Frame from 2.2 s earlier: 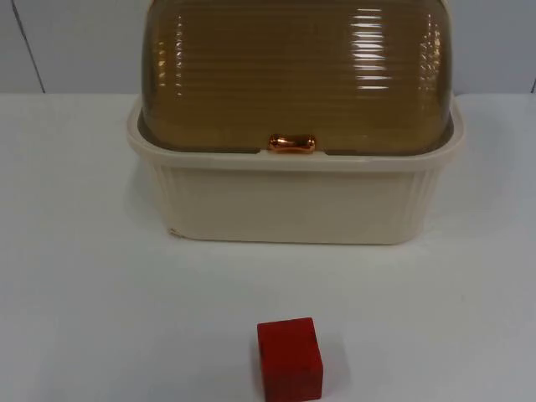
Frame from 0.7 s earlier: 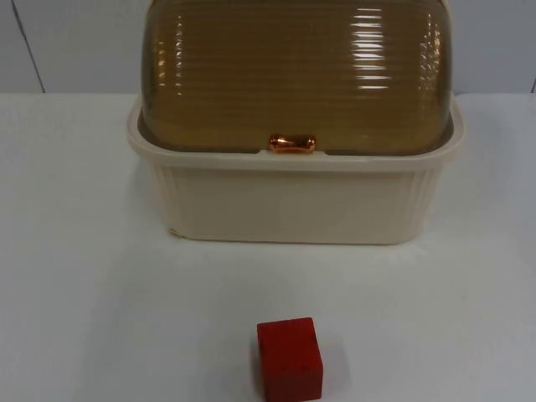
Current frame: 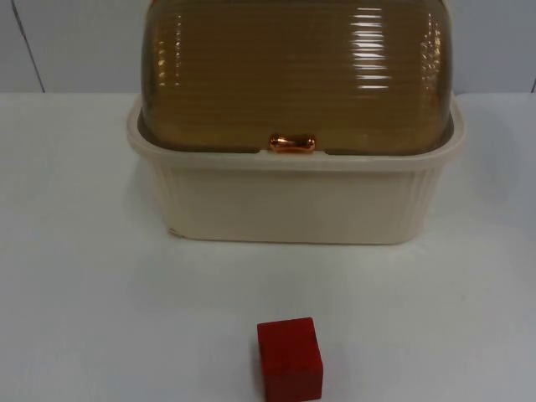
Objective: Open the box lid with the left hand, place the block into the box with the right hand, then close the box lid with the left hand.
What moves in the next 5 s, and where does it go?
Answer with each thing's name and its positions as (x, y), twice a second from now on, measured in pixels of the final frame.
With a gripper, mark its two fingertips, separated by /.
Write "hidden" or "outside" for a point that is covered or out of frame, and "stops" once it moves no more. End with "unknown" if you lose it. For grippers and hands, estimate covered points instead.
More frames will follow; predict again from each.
translucent brown box lid with copper handle: (296, 74) (296, 74) (296, 74) (296, 74) (296, 74) (296, 74) (296, 74) (296, 72) (296, 66) (296, 60) (296, 49)
robot's left gripper: outside outside/(81, 1) (246, 44)/(256, 165) (273, 135)/(272, 236) (306, 165)/(306, 165) (301, 154)/(301, 154) (308, 178)/(308, 178) (306, 169)/(306, 169) (314, 167)/(314, 167) (298, 162)/(298, 162) (274, 127)/(274, 127)

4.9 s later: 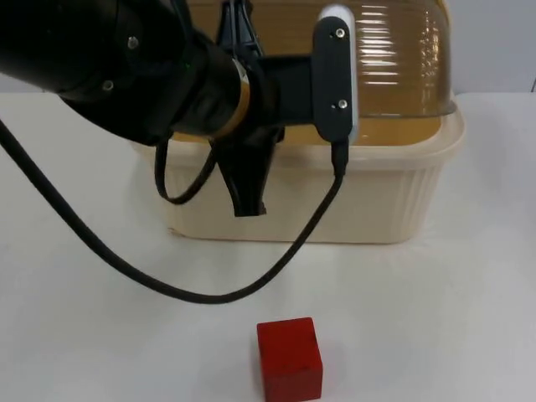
translucent brown box lid with copper handle: (296, 55) (296, 22) stops
robot's left gripper: (274, 130)/(274, 130) (298, 44)/(298, 45) (293, 2)/(293, 2) (314, 45)/(314, 45) outside outside stops
robot's right gripper: outside outside outside outside outside outside outside outside outside (367, 284)/(379, 177) (310, 372)/(295, 269)

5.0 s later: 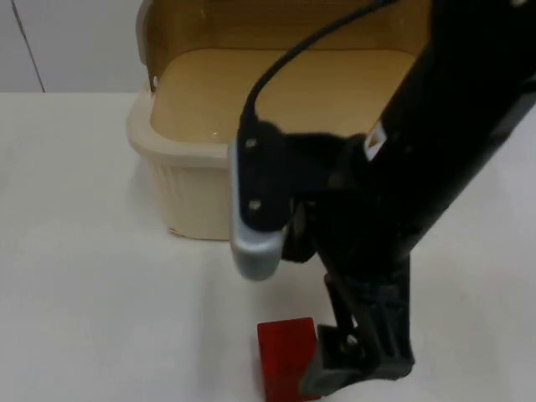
red cube block: (290, 359) (290, 359) (290, 359) (288, 358) (285, 356) (284, 357) (273, 317) (258, 266) (237, 85) (289, 2) (327, 29)
robot's right gripper: (310, 372)/(295, 269) outside/(298, 318) (298, 391)/(284, 312) (293, 372)/(285, 325) (288, 369)/(286, 323) (289, 395)/(289, 310) outside/(299, 354) (288, 337)/(292, 289) (248, 104)/(276, 59) (310, 14)/outside (323, 69)/(364, 54)

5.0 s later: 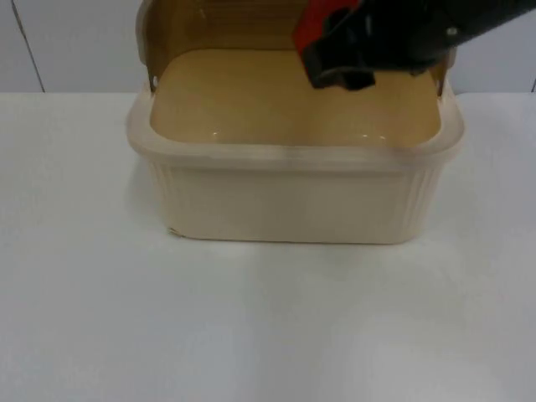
red cube block: (327, 29) (317, 80) hidden hidden hidden hidden hidden hidden hidden hidden hidden
robot's right gripper: (323, 69)/(364, 54) (310, 115)/(345, 100) (288, 123)/(352, 97) (318, 122)/(385, 92) outside outside stops

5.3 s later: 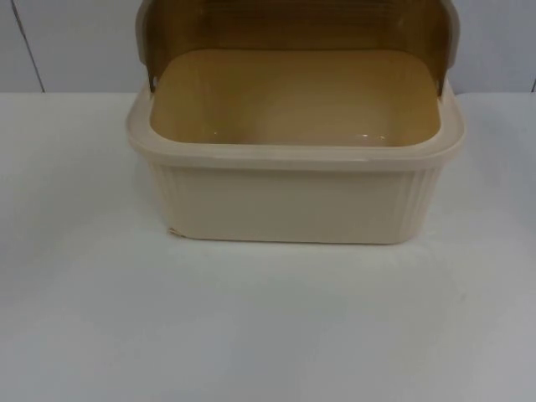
translucent brown box lid with copper handle: (297, 18) (297, 18) (297, 18) (297, 18) (297, 18) (297, 18) (297, 18) (297, 18) (298, 16) (299, 30) (301, 59)
robot's left gripper: outside outside outside outside outside outside outside outside outside (324, 38)/(324, 38) (316, 137)/(316, 137)

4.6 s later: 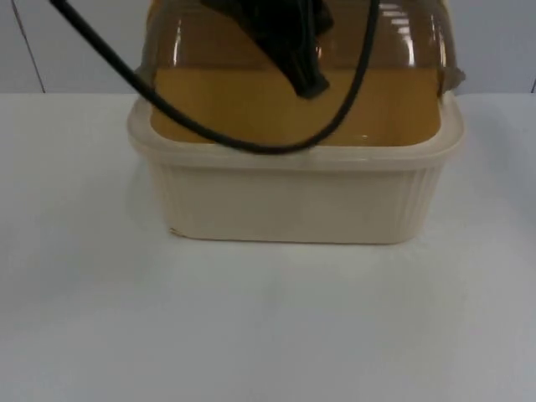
translucent brown box lid with copper handle: (299, 33) (301, 65) (301, 71) stops
robot's left gripper: (326, 59)/(326, 59) (318, 133)/(318, 133) outside outside outside stops

